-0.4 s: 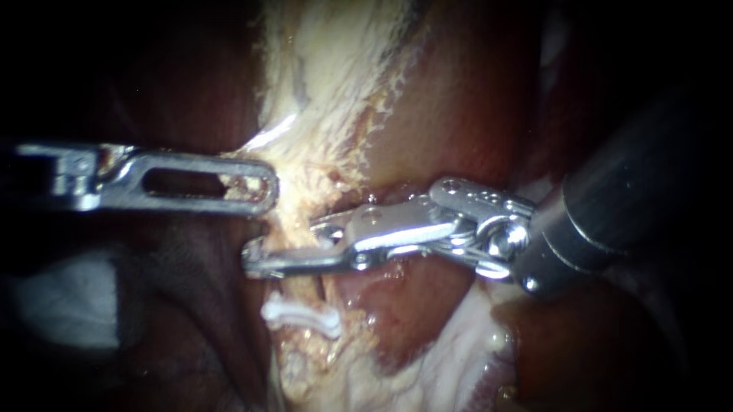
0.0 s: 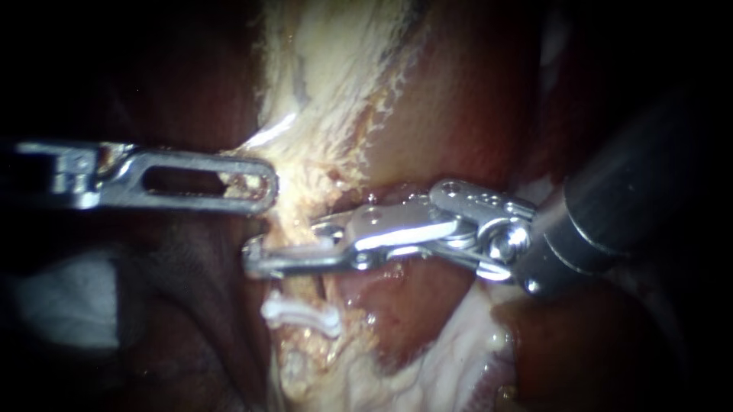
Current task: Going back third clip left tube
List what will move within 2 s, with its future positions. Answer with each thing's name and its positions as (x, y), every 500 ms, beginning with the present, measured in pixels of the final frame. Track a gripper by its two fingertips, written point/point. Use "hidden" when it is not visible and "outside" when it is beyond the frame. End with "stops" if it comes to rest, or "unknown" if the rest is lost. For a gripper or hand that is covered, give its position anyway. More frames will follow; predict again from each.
right gripper: (246, 269)/(249, 245) (253, 301)/(257, 221) (332, 297)/(330, 216) (411, 294)/(403, 210) (474, 291)/(462, 206)

